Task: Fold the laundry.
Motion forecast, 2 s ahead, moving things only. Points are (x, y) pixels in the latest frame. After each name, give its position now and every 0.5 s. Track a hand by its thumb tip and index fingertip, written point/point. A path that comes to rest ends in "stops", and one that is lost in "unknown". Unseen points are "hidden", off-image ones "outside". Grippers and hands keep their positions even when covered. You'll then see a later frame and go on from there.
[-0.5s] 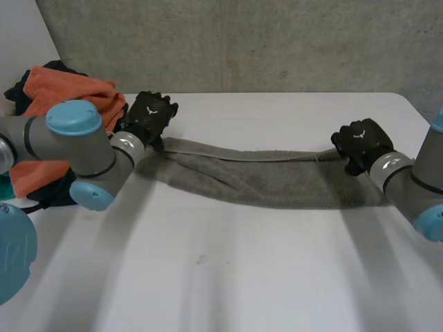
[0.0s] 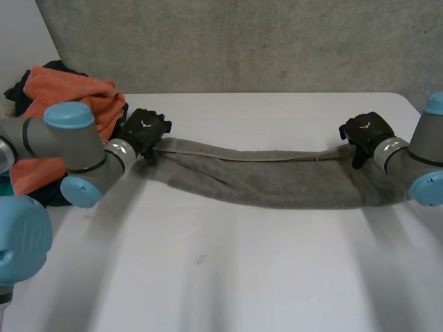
gray towel: (270, 176) (269, 174) (253, 105) (247, 102) (248, 142)
left black robot hand: (152, 164)/(168, 131) (152, 143)/(158, 131) (131, 100)/(136, 88) (122, 118)/(126, 107) (121, 176)/(125, 166)
right black robot hand: (356, 166)/(343, 137) (348, 145)/(340, 131) (362, 104)/(356, 90) (370, 120)/(365, 107) (373, 173)/(368, 162)

